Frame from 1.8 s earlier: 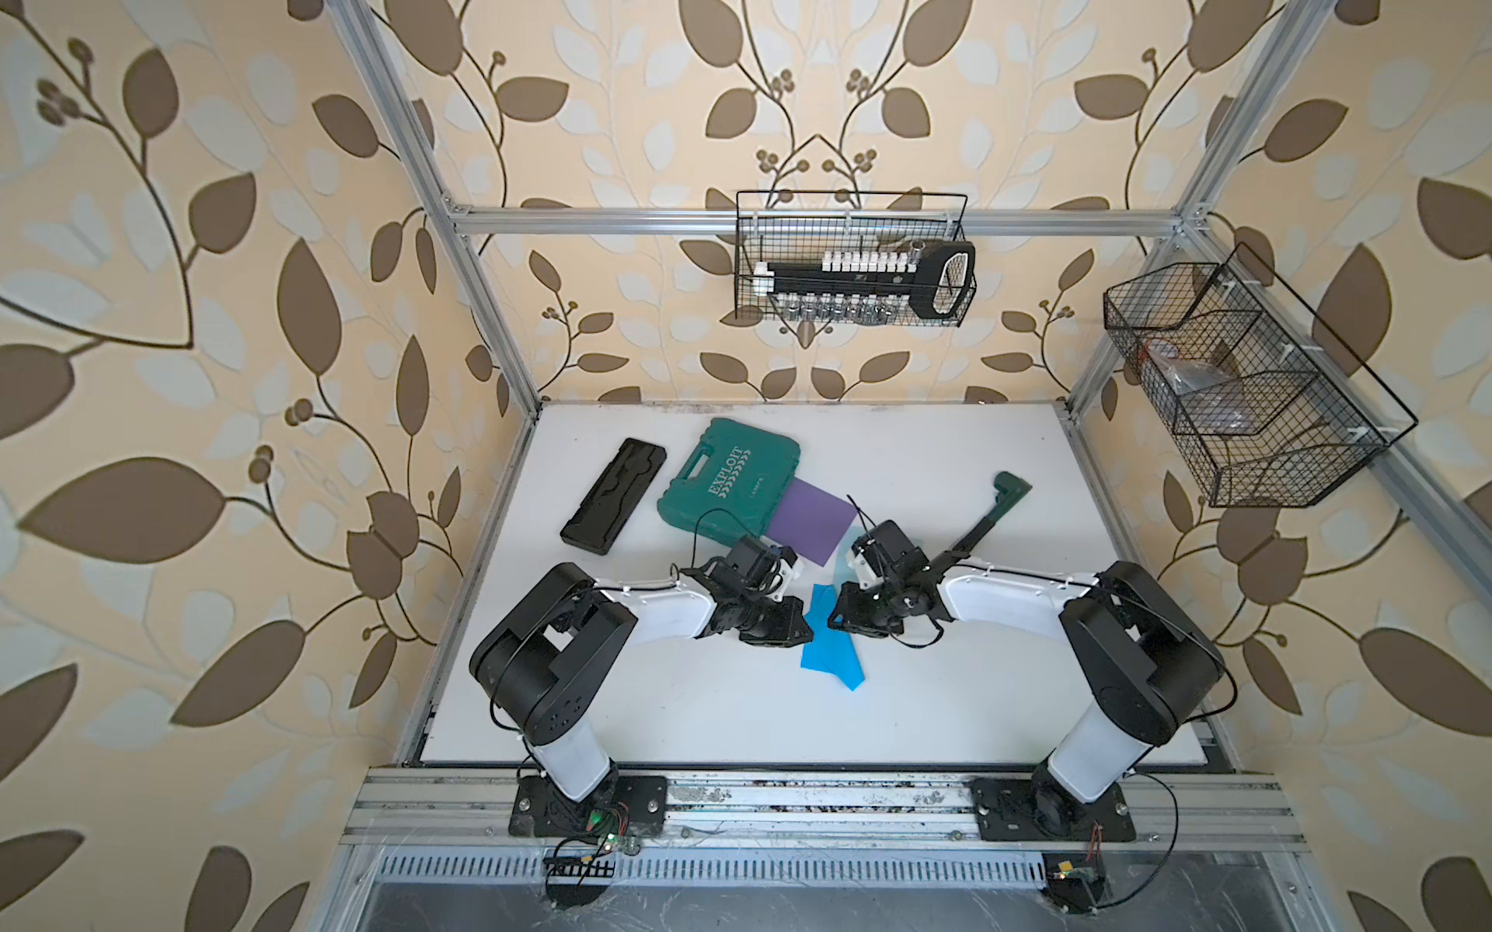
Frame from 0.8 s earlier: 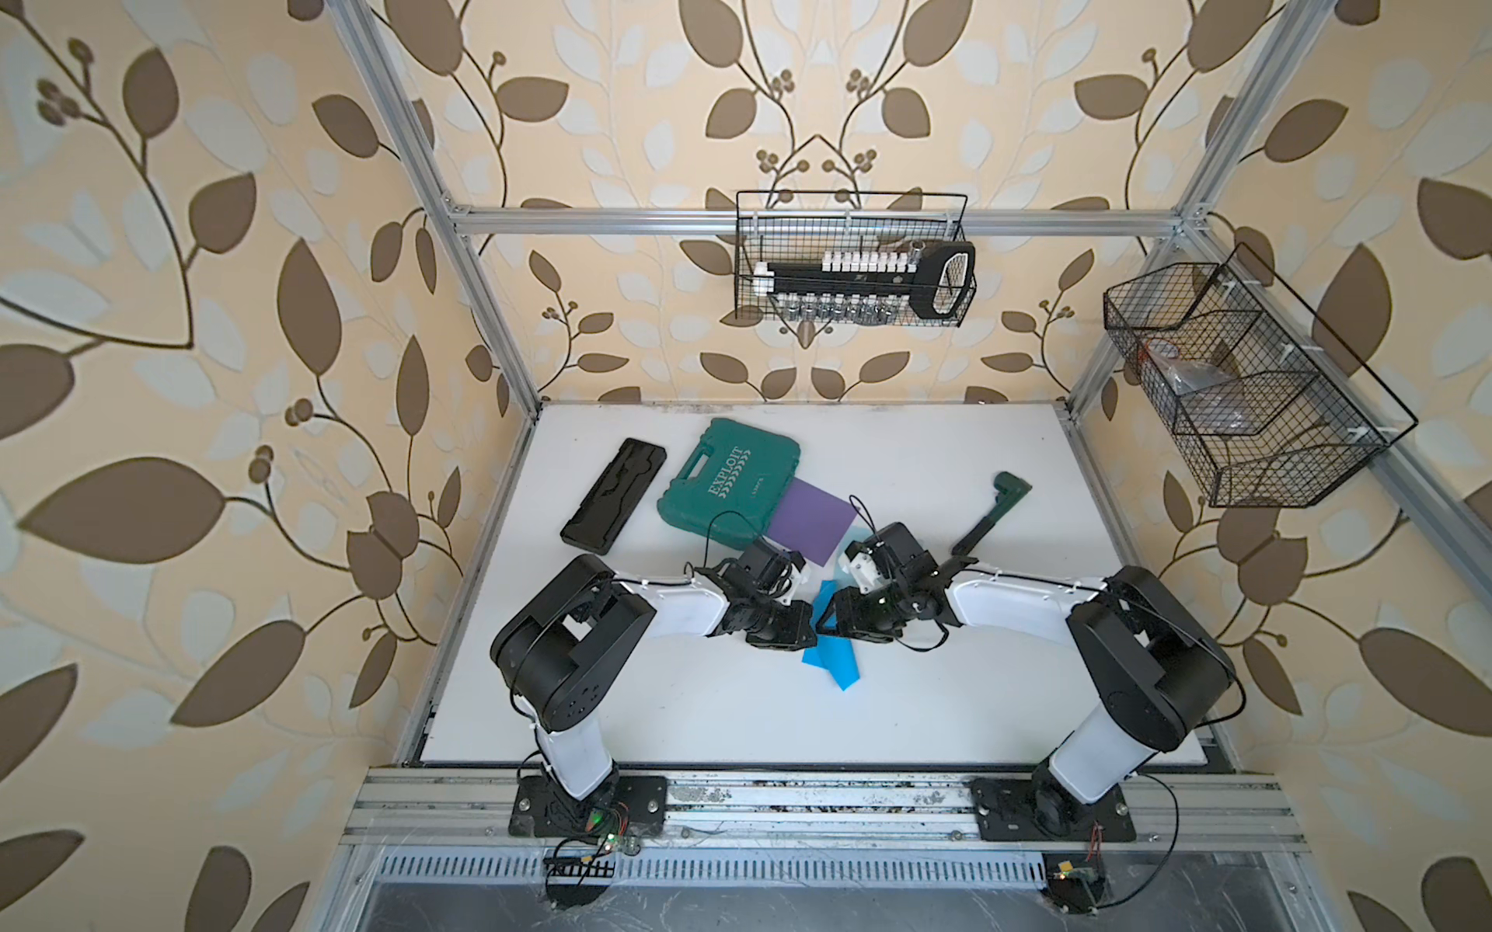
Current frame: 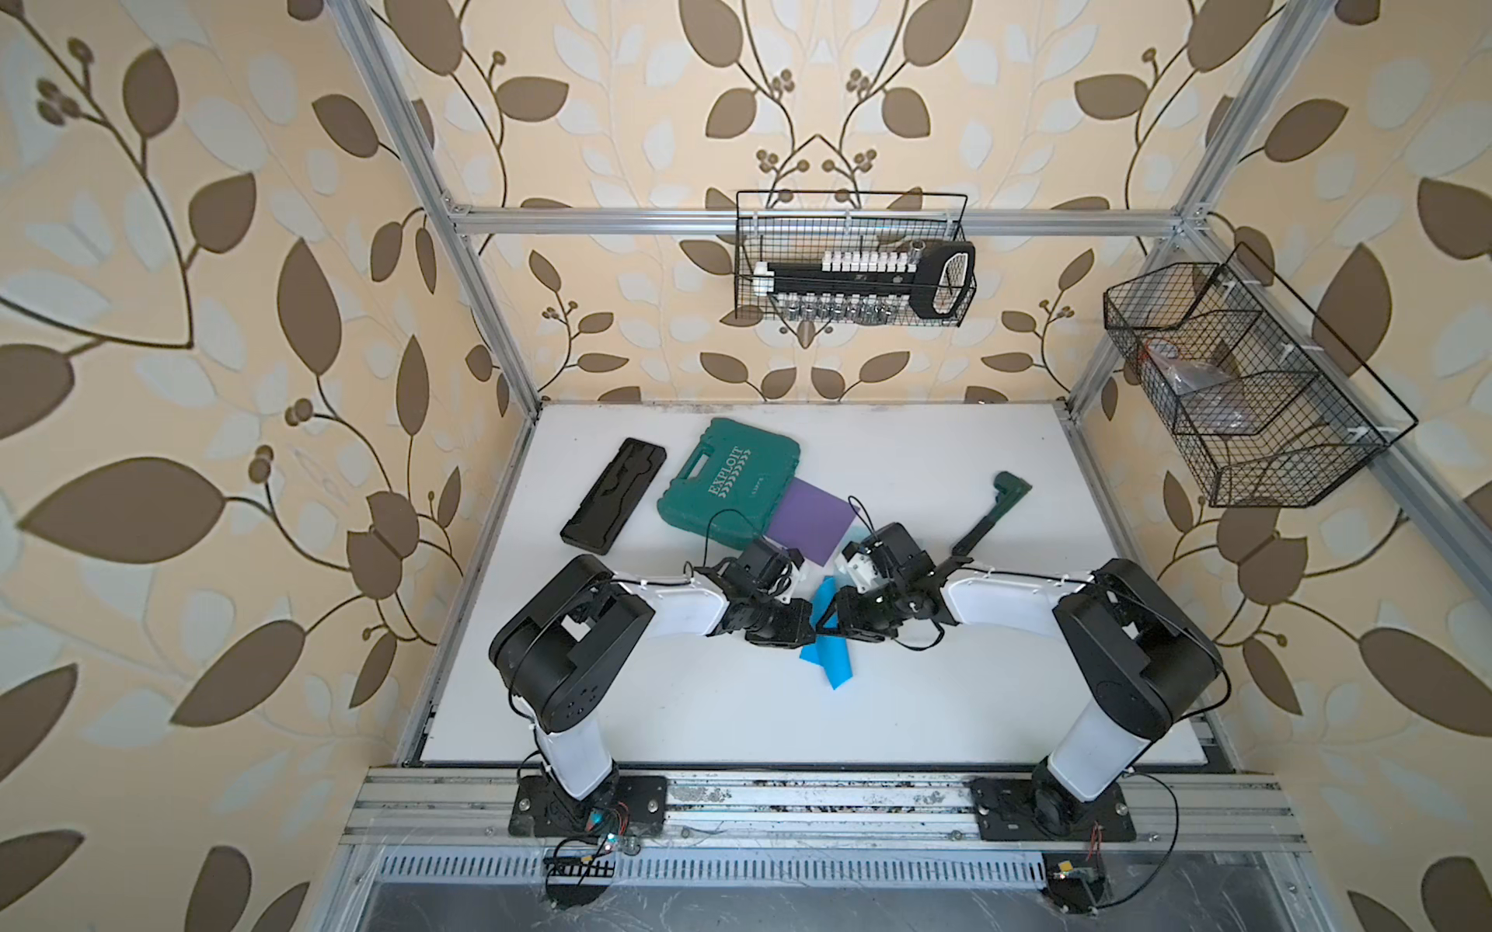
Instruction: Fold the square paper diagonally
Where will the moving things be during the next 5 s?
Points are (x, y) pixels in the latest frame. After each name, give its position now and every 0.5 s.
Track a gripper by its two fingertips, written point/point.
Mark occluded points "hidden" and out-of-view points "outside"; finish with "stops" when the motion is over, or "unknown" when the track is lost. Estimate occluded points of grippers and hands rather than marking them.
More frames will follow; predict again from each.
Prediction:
bright blue square paper: (830, 631) (837, 613) (856, 562) (856, 545) stops
robot's left gripper: (811, 637)/(812, 637) (790, 617)/(806, 617) (797, 588)/(818, 589) (813, 571)/(831, 574) (822, 561)/(833, 563) (828, 561)/(829, 561) (820, 556)/(821, 556) stops
robot's right gripper: (818, 630)/(833, 633) (832, 613)/(841, 616) (852, 560)/(857, 562) (850, 542)/(854, 543) (855, 536)/(857, 537) (856, 535)/(858, 536) (856, 542)/(858, 542) (850, 556)/(854, 555) stops

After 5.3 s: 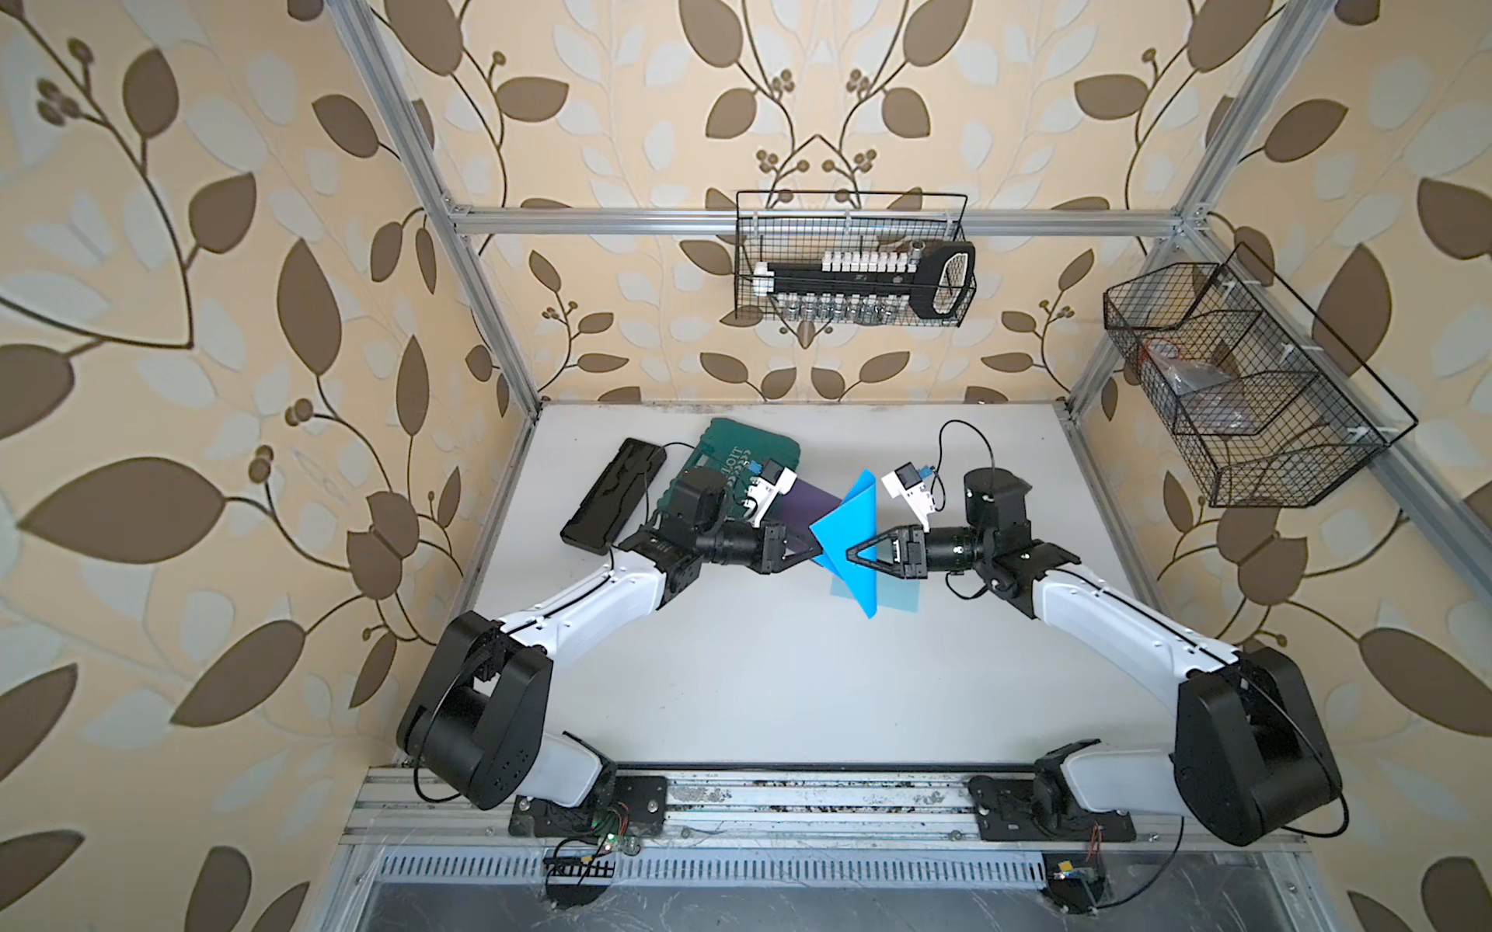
robot's left gripper: (821, 548)/(821, 548) (819, 545)/(820, 546) (822, 536)/(823, 537) (821, 533)/(822, 533) (822, 535)/(823, 535) (819, 529)/(821, 530) (821, 528)/(821, 528) (819, 526)/(819, 526) (820, 524)/(820, 524) (813, 521)/(820, 523) (768, 512)/(787, 513)

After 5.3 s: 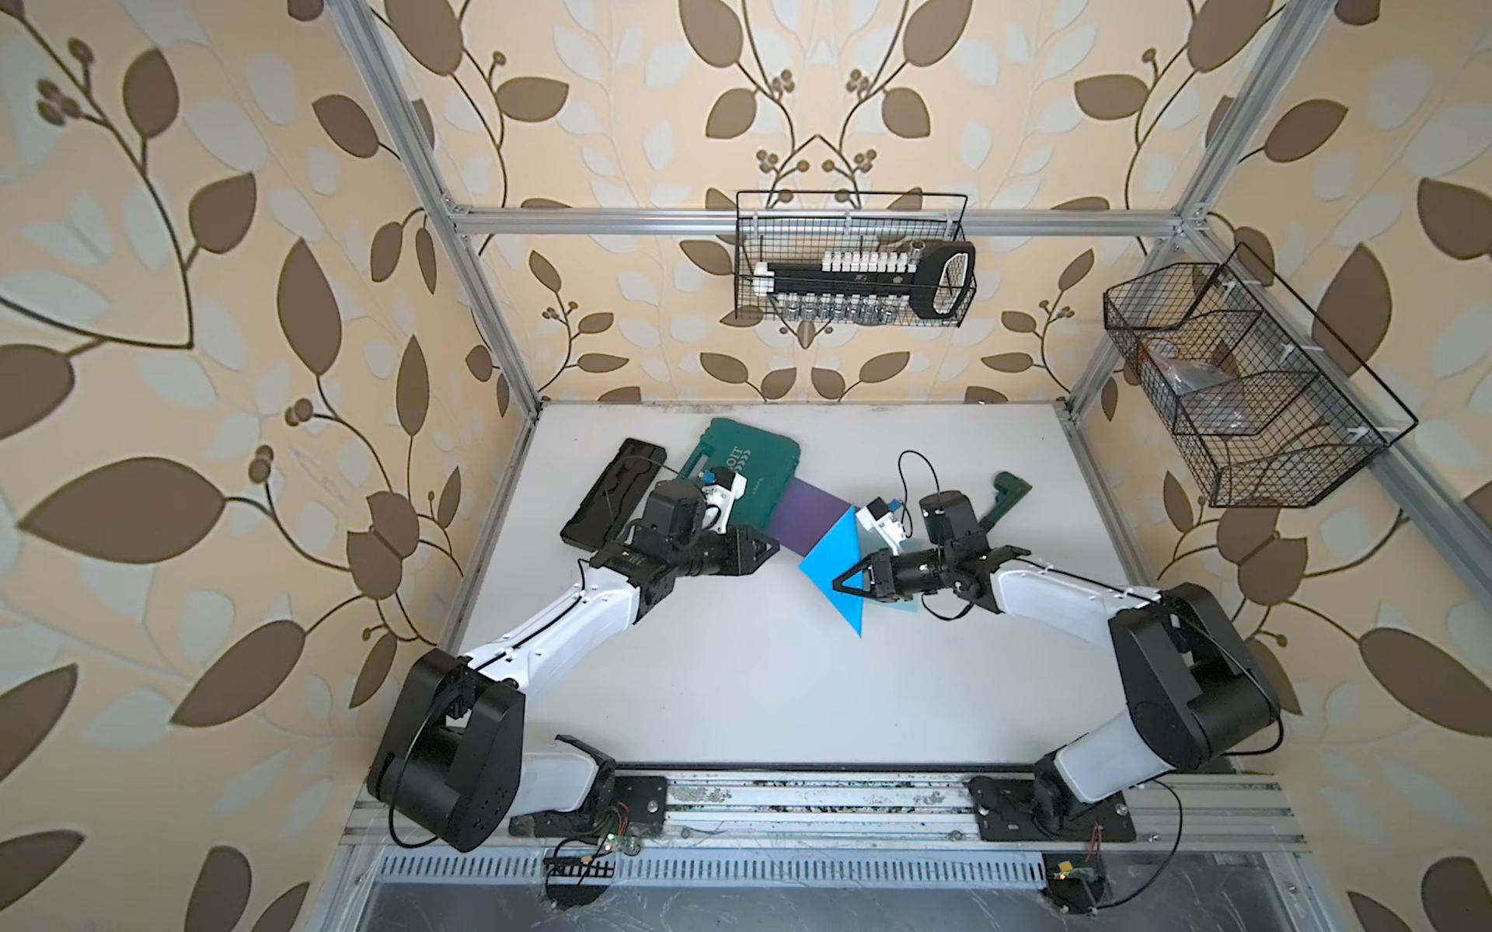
bright blue square paper: (839, 571) (821, 591) (821, 596) (825, 597) (829, 598) (833, 596) stops
robot's left gripper: (766, 545)/(778, 545) (771, 561)/(777, 561) (788, 598)/(790, 598) (802, 599)/(802, 599) (807, 603)/(808, 603) stops
robot's right gripper: (835, 585)/(837, 585) (814, 609)/(816, 610) (817, 615)/(820, 616) (817, 617)/(821, 618) (819, 614)/(823, 615) (817, 606)/(834, 612) (838, 587)/(839, 587) (836, 604)/(837, 604) (845, 602)/(846, 602) (856, 599)/(857, 599) (841, 593)/(842, 593)

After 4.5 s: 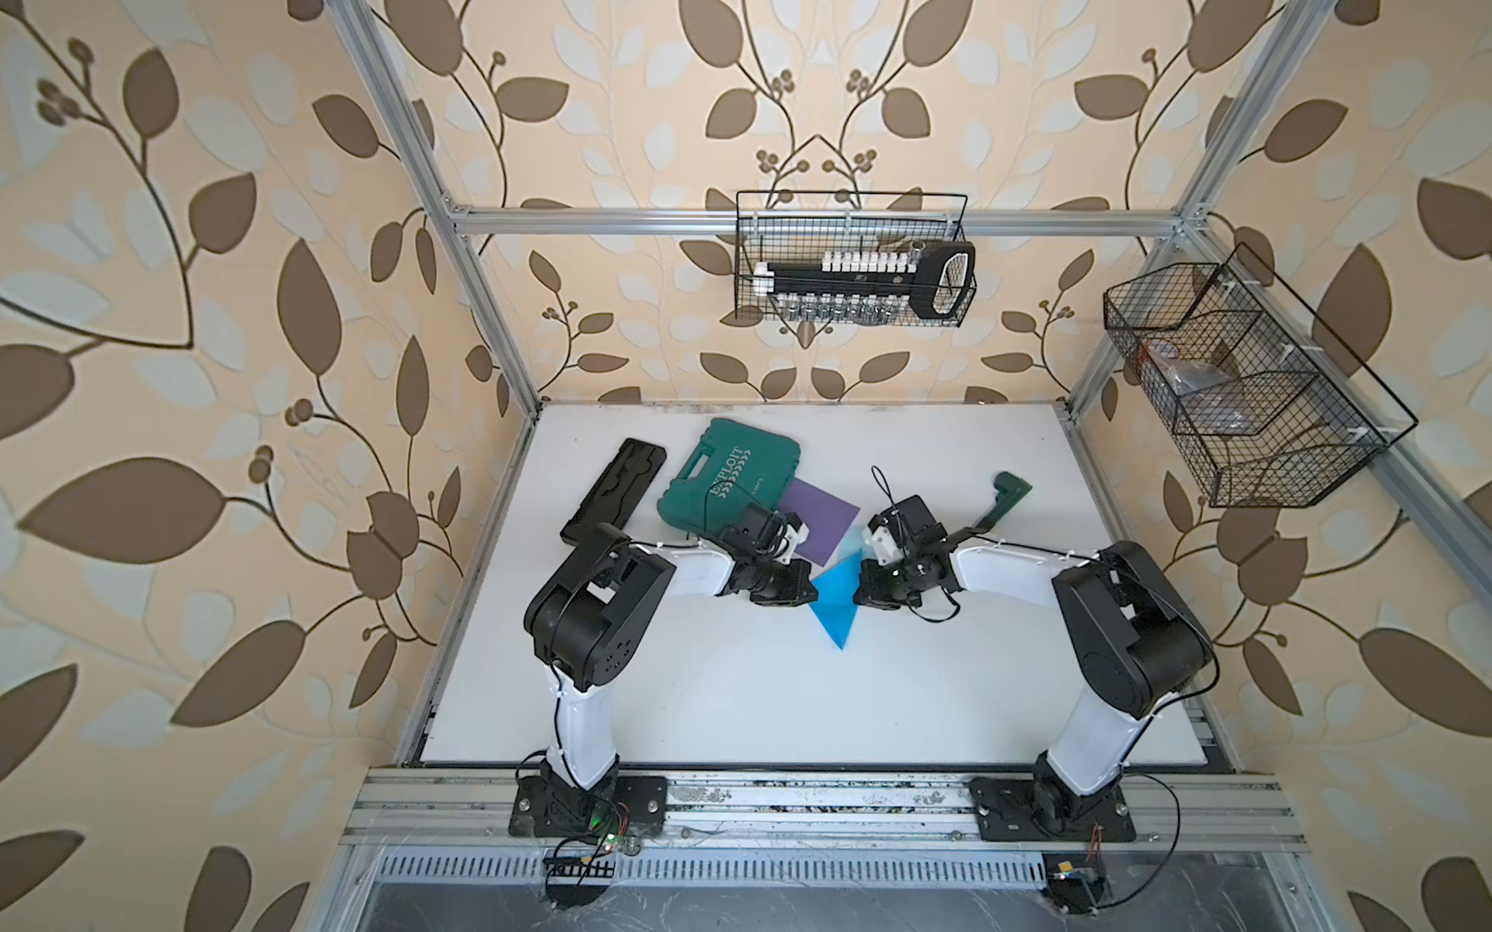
robot's right gripper: (856, 599)/(857, 599) (841, 593)/(842, 593) (835, 602)/(836, 602) (839, 617)/(840, 617) (854, 617)/(855, 617) (841, 610)/(842, 610) (838, 626)/(839, 627) (844, 631)/(845, 631) (855, 630)/(856, 630) (831, 631)/(832, 631) (840, 645)/(841, 645)

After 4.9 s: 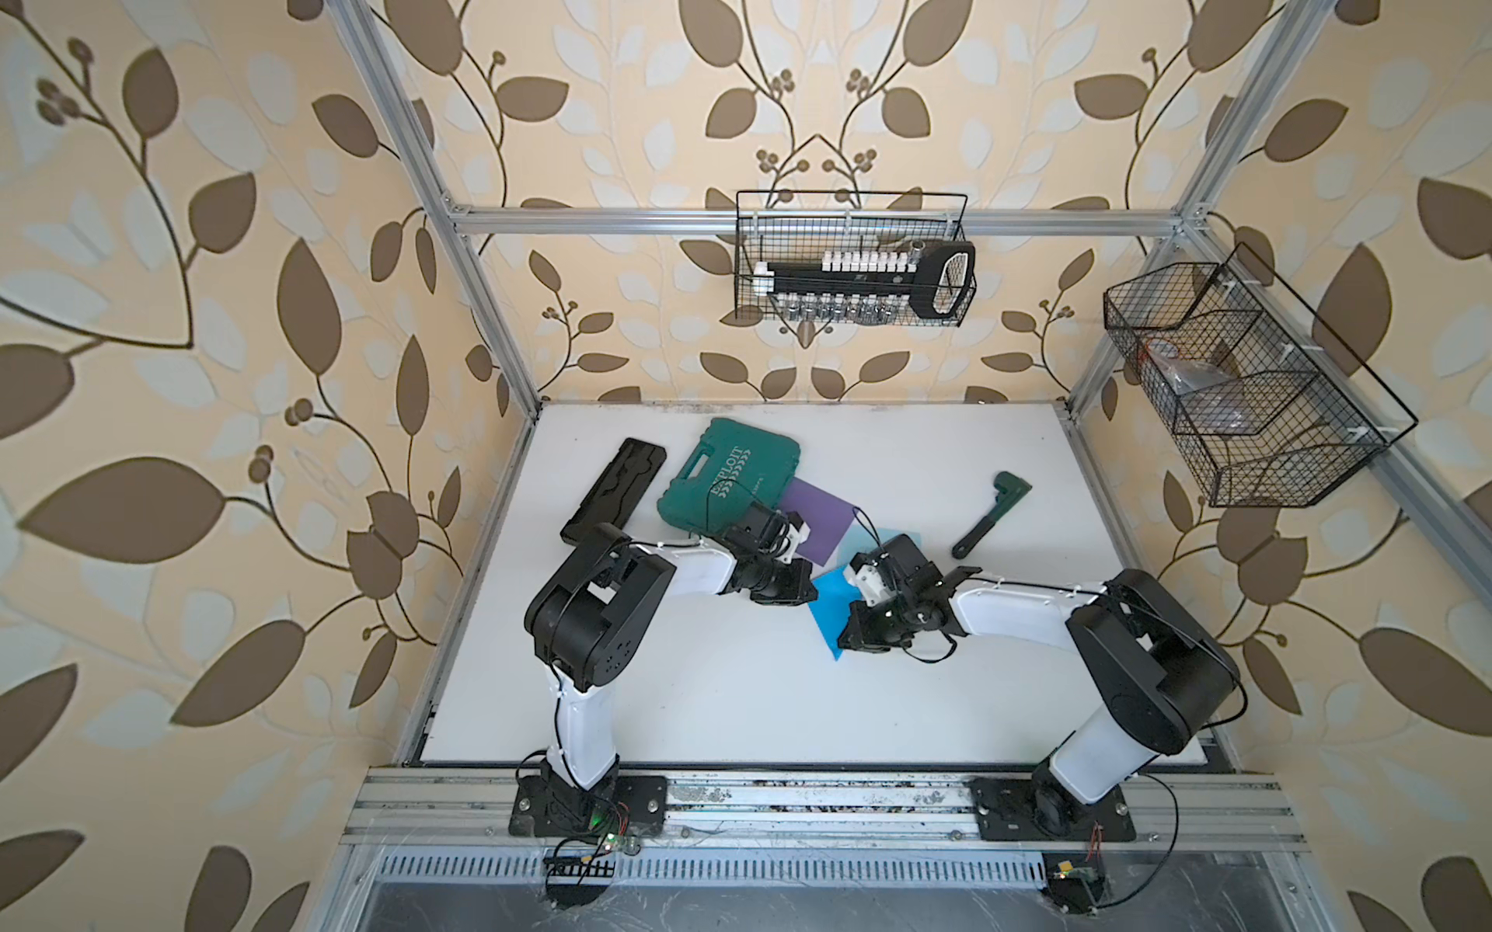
robot's right gripper: (840, 645)/(841, 645) (859, 631)/(860, 632) (847, 585)/(847, 585) (841, 588)/(842, 589) (866, 565)/(867, 565) (851, 557)/(852, 557) (834, 582)/(835, 582) (854, 571)/(855, 571) (864, 554)/(865, 554) (865, 550)/(866, 550) (835, 590)/(836, 590)

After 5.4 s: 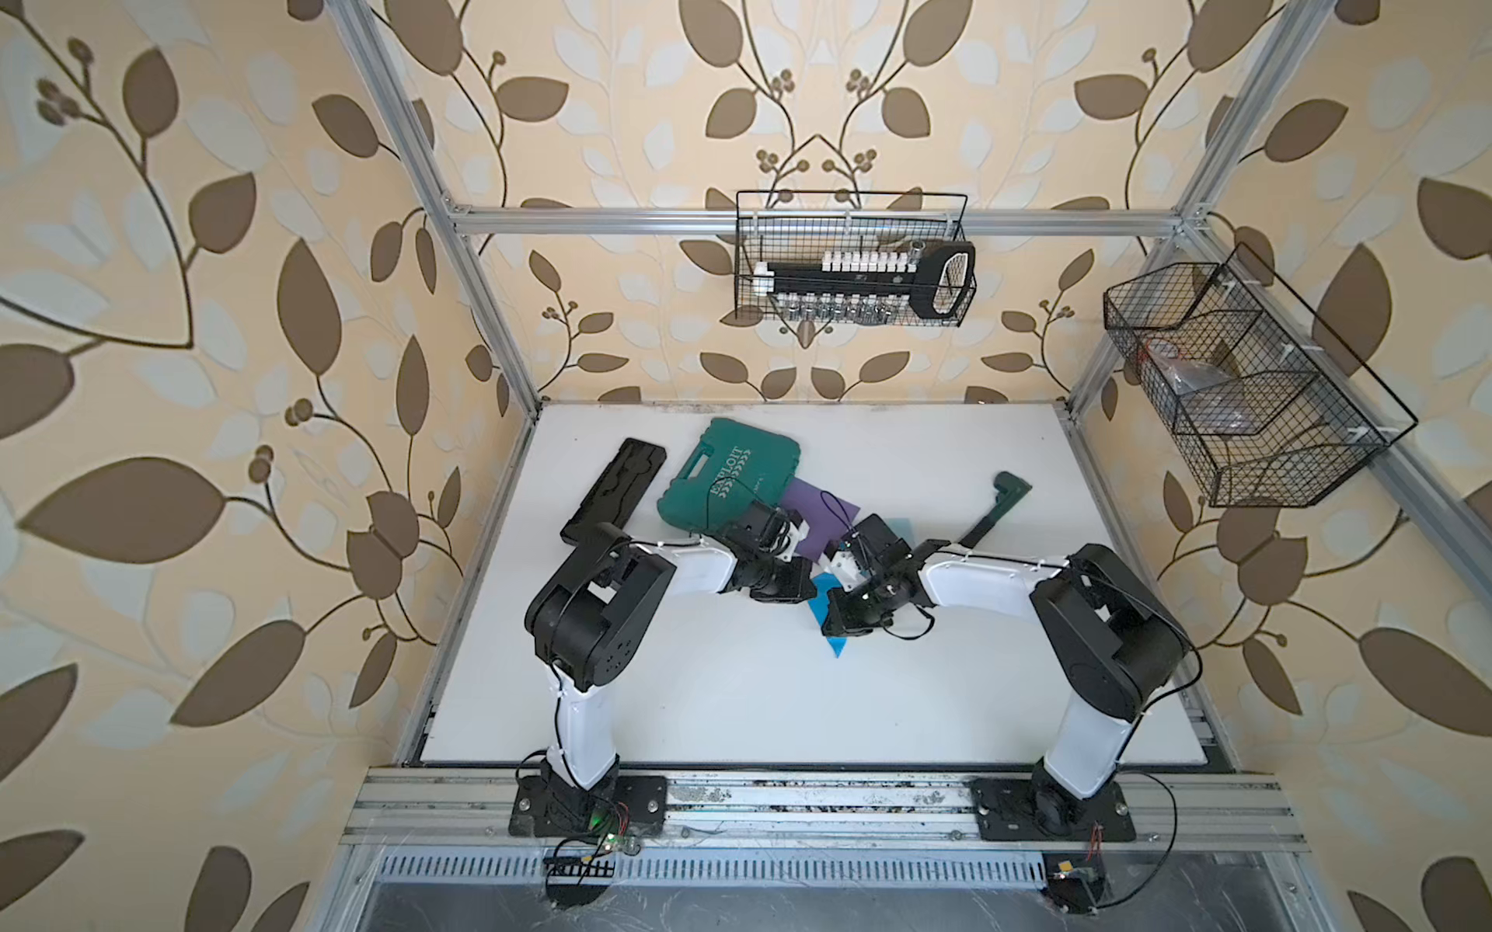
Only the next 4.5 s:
robot's left gripper: (812, 592)/(813, 592) (812, 592)/(813, 592) (812, 592)/(813, 592) (812, 593)/(813, 593) (812, 592)/(813, 592) (808, 594)/(809, 594) (829, 602)/(829, 602) (830, 622)/(831, 622) (839, 630)/(840, 631) (841, 633)/(842, 633)
robot's right gripper: (824, 632)/(825, 632) (832, 643)/(833, 643) (838, 648)/(838, 648) (844, 650)/(845, 649) (836, 593)/(837, 593) (836, 612)/(837, 612) (837, 611)/(838, 611) (837, 611)/(838, 611) (837, 609)/(838, 609) (846, 599)/(847, 600)

